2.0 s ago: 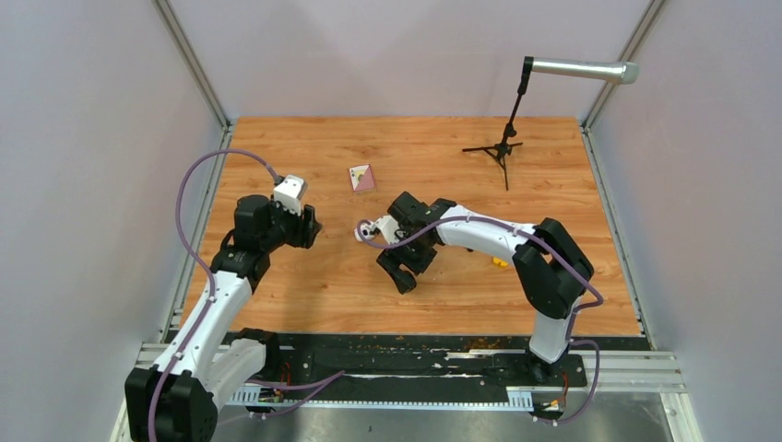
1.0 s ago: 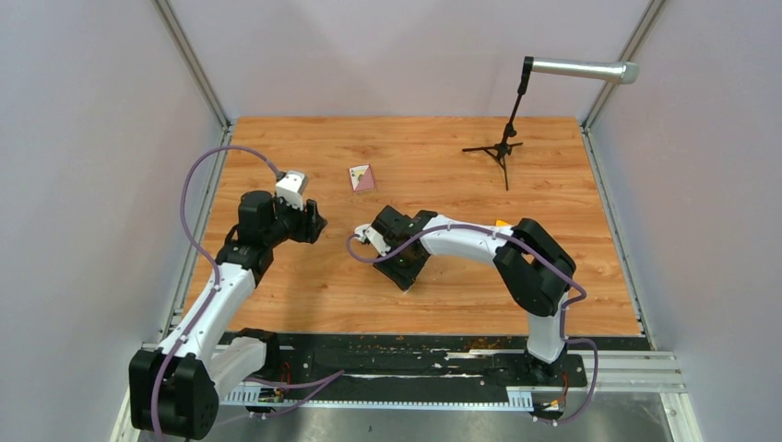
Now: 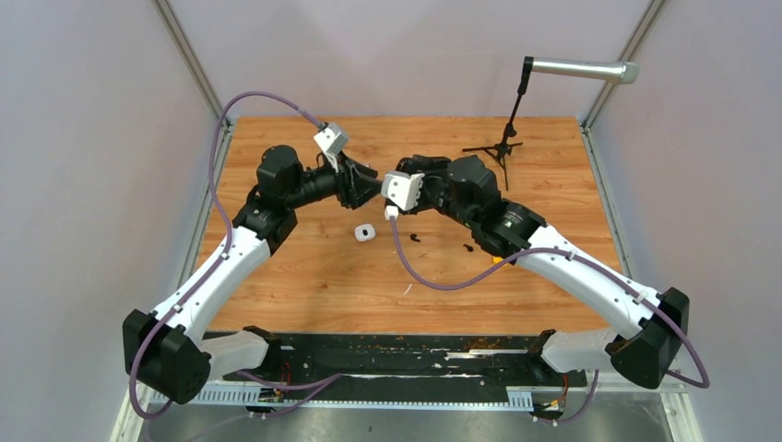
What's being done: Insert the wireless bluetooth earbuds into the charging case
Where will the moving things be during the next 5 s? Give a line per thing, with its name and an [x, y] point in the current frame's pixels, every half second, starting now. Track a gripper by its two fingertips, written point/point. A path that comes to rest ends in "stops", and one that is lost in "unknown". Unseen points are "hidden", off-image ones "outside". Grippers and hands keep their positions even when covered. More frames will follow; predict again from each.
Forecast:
black charging case: hidden hidden [397, 154] [394, 172] [391, 195] [391, 196] [394, 197] stops
robot's left gripper: [378, 173]/[387, 184] [390, 159]/[397, 168] [399, 160]/[402, 164] [395, 175]/[397, 180] [391, 200]/[392, 207] [392, 197]/[394, 203] [394, 195]/[395, 203] [390, 201]/[393, 216] [393, 200]/[396, 214] stops
robot's right gripper: [407, 180]/[412, 159] [394, 170]/[399, 149] [394, 166]/[399, 146] [418, 192]/[429, 152] [407, 199]/[405, 183] [399, 211]/[396, 198] [398, 201]/[398, 195] [409, 208]/[408, 200] stops

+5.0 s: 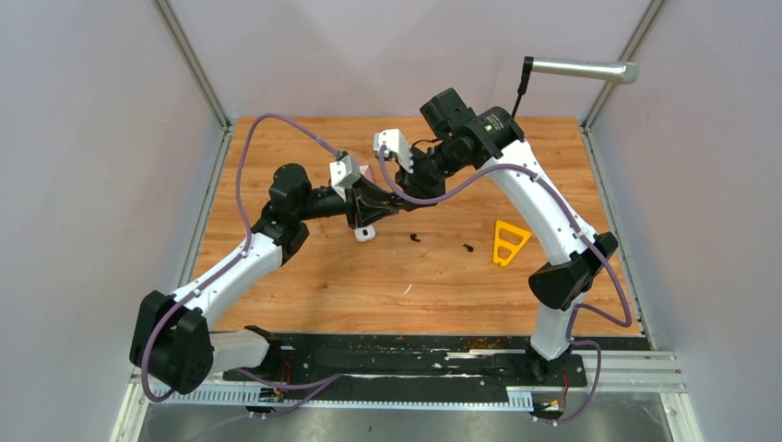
black charging case: [397, 200] [397, 200] [397, 200] [398, 201] [399, 197] [402, 200] [390, 182] [376, 164] [369, 158] [361, 152] [359, 152]
robot's left gripper: [397, 199]/[399, 210] [398, 199]/[401, 212] [399, 201]/[401, 208] [400, 203]/[401, 211] [400, 201]/[401, 209] [401, 204]/[402, 212] [392, 194]/[394, 200] [370, 166]/[373, 172] [364, 161]/[368, 167] [359, 158]/[363, 164] [358, 158]/[362, 164]
robot's right gripper: [407, 208]/[407, 200] [407, 207]/[408, 199] [407, 208]/[408, 200] [406, 212]/[407, 200] [409, 203]/[412, 194] [406, 196]/[410, 186] [445, 171]/[453, 159] [462, 218]/[466, 212] [436, 218]/[437, 206] [421, 233]/[420, 221] [416, 240]/[414, 228]

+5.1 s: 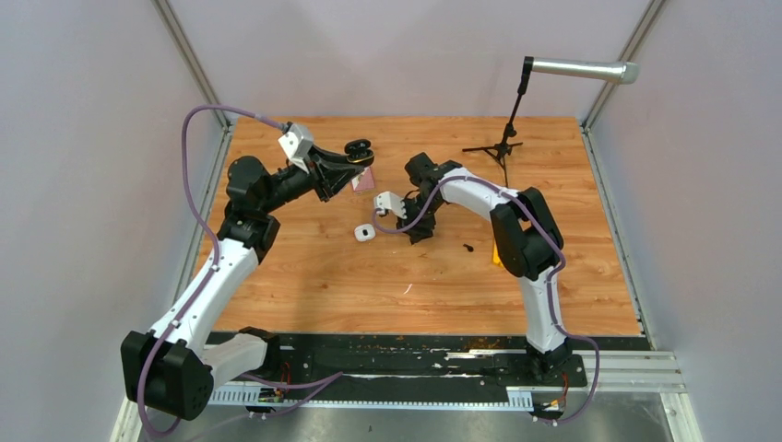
black charging case: [359, 153] [358, 153] [358, 153] [358, 153] [362, 154] [370, 162] [368, 166] stops
robot's left gripper: [358, 159]/[362, 165] [357, 161]/[361, 166] [357, 161]/[361, 166] [356, 160]/[361, 166] [358, 156]/[362, 161] [371, 171]/[375, 177] stops
robot's right gripper: [415, 241]/[413, 229] [415, 242]/[414, 233] [413, 241]/[412, 234] [415, 240]/[414, 237] [431, 193]/[431, 188] [393, 161]/[394, 154] [376, 154]/[376, 147] [368, 158]/[368, 152] [364, 163]/[364, 156] [363, 166]/[363, 160] [364, 169]/[363, 163]

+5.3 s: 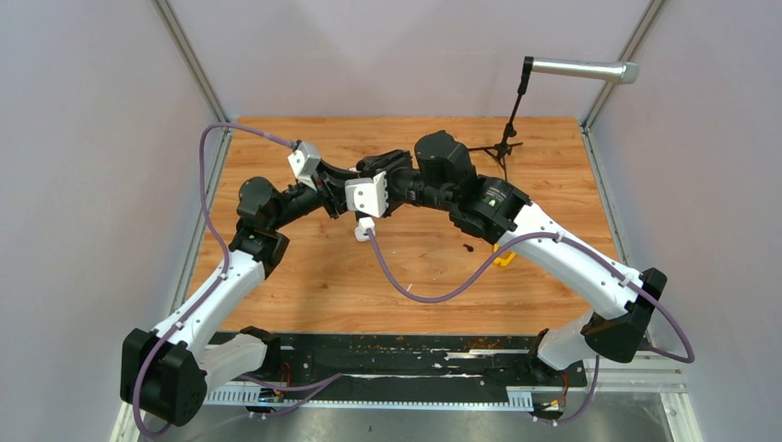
robot's right gripper: [365, 177]/[363, 161] [376, 179]/[375, 156] [474, 185]/[483, 173] [476, 250]/[487, 243] [467, 254]/[474, 252] [469, 247]/[477, 245] [473, 231]/[481, 228] [483, 234]/[484, 233] [483, 243]/[484, 243] [460, 235]/[461, 235] [456, 232]/[460, 229]

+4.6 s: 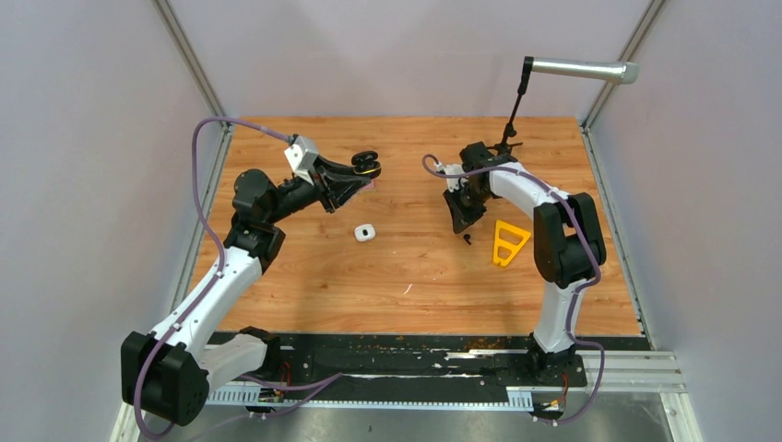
black charging case: [367, 164] [366, 163] [365, 162] [365, 162] [364, 163] [364, 164] [364, 164] [370, 160] [384, 151] [388, 152] [388, 160]
black earbud: [467, 238] [467, 238] [467, 238] [467, 239] [467, 239] [464, 238] [460, 235] [447, 211] [427, 163] [412, 144] hidden
robot's left gripper: [365, 171]/[369, 177] [365, 171]/[369, 177] [364, 170]/[368, 176] [364, 170]/[368, 175] [363, 170]/[367, 176] [362, 171]/[366, 176] [362, 171]/[366, 176] [369, 159]/[373, 164] [383, 150]/[386, 156] [386, 158]/[388, 166] [388, 166]/[390, 174]
robot's right gripper: [456, 232]/[457, 231] [456, 231]/[462, 227] [461, 231]/[468, 227] [461, 237]/[471, 232] [462, 239]/[470, 236] [461, 240]/[468, 237] [460, 239]/[466, 237] [443, 208]/[447, 205] [431, 158]/[433, 152] [403, 143]/[404, 138] [394, 153]/[394, 147]

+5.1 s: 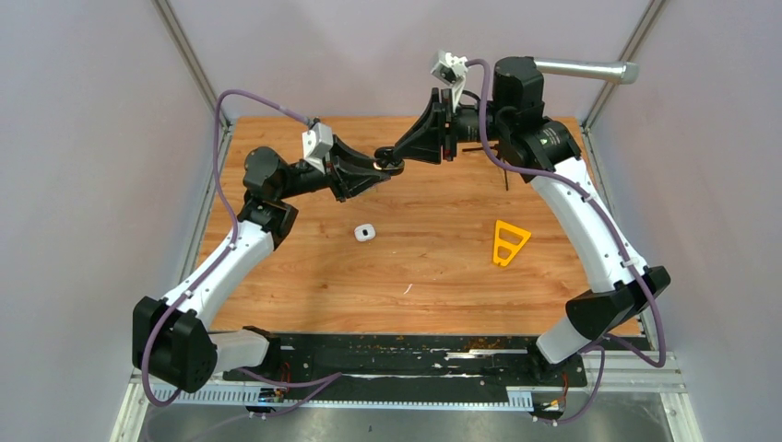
black charging case: [389, 161] [389, 162] [388, 162] [385, 161] [380, 160] [369, 159] [377, 174] stops
black earbud: hidden hidden hidden hidden [419, 168] [425, 187] [409, 167] hidden hidden hidden hidden
robot's left gripper: [388, 166]/[390, 174] [388, 168]/[390, 175] [387, 168]/[389, 176] [387, 167]/[389, 173] [386, 166]/[388, 173] [369, 168]/[372, 174] [376, 184]/[377, 191] [379, 187]/[379, 195] [379, 187]/[380, 194] stops
robot's right gripper: [394, 152]/[394, 146] [395, 152]/[396, 147] [393, 155]/[395, 149] [394, 157]/[395, 151] [394, 148]/[396, 141] [420, 184]/[421, 180] [393, 165]/[393, 159] [388, 170]/[387, 163] stops

